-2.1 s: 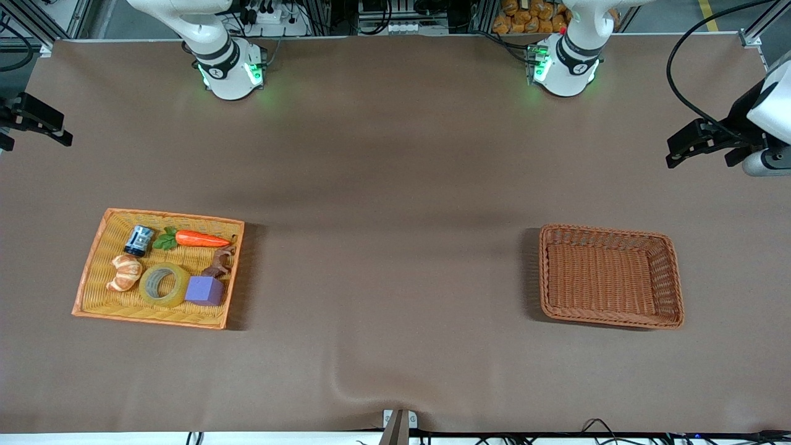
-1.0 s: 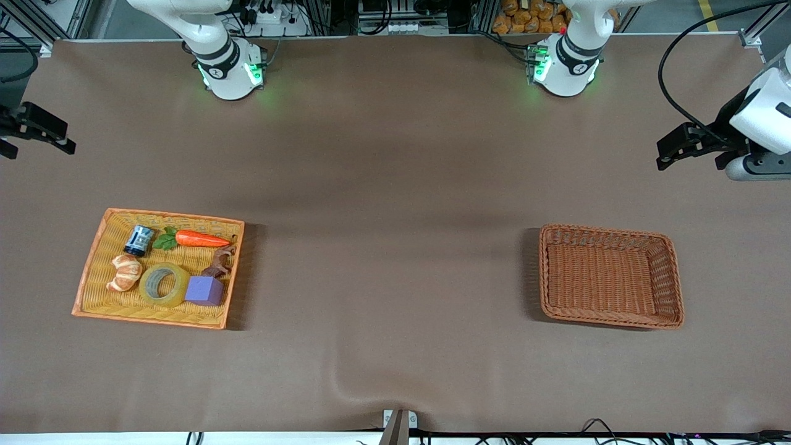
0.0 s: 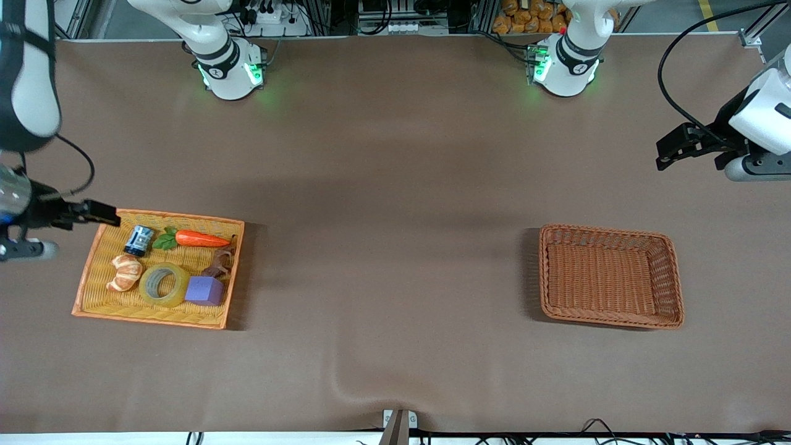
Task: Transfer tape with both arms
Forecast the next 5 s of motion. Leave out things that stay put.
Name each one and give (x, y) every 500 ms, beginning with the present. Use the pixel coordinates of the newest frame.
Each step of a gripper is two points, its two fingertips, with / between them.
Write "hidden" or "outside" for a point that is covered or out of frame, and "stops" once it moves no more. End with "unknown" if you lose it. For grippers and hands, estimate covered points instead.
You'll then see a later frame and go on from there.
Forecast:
yellow tape roll: (163, 284) (163, 284) (163, 284) (163, 284) (163, 284) (165, 277) (176, 270) (258, 263) (325, 248) (354, 245) (383, 241)
robot's left gripper: (660, 166)/(714, 165) (660, 166)/(714, 165) (659, 166)/(713, 165) (652, 165)/(706, 165) (652, 167)/(705, 167) (652, 170)/(705, 170) (650, 170)/(702, 170) (649, 169)/(702, 169) (649, 170)/(701, 170) (627, 175)/(678, 177) (609, 191)/(659, 195)
robot's right gripper: (73, 224)/(117, 221) (109, 259)/(145, 259) (130, 275)/(163, 275) (139, 282)/(170, 282) (151, 282)/(159, 282) (131, 277)/(139, 276) (152, 273)/(161, 272) (238, 260)/(246, 261) (313, 238)/(321, 241) (358, 232)/(365, 235) (373, 227)/(386, 232)

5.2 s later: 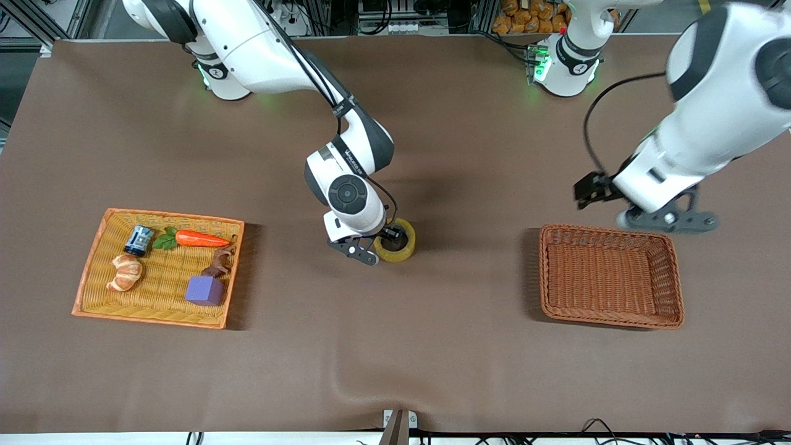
yellow tape roll: (394, 240) (394, 240) (394, 240) (394, 240) (394, 240) (415, 255) (522, 275) (596, 275) (604, 276) stops
robot's left gripper: (583, 204)/(631, 207) (464, 229)/(504, 222) (405, 227)/(441, 225) (393, 231)/(426, 229) (399, 235)/(418, 233) (418, 246)/(426, 246) (539, 278)/(548, 278) (614, 278)/(623, 279) (619, 284)/(633, 288) (656, 270)/(707, 282) (674, 208)/(727, 211)
robot's right gripper: (368, 227)/(390, 236) (315, 237)/(347, 251) (197, 241)/(233, 246) (101, 226)/(145, 223) (38, 202)/(88, 196) (36, 182)/(84, 179) (36, 182)/(84, 179) (37, 182)/(84, 181) (58, 181)/(104, 183) stops

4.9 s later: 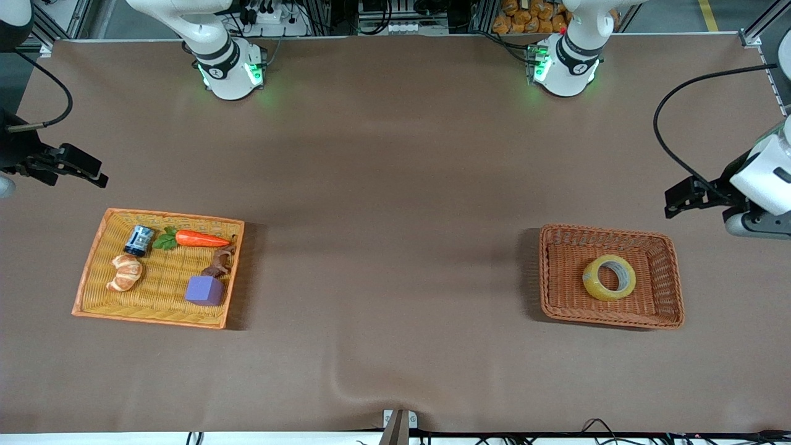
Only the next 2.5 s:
robot's left gripper: (669, 214)/(722, 218) (691, 199)/(745, 200) (687, 191)/(743, 193) (686, 182)/(742, 184) (682, 169)/(738, 171) (669, 156)/(725, 159)

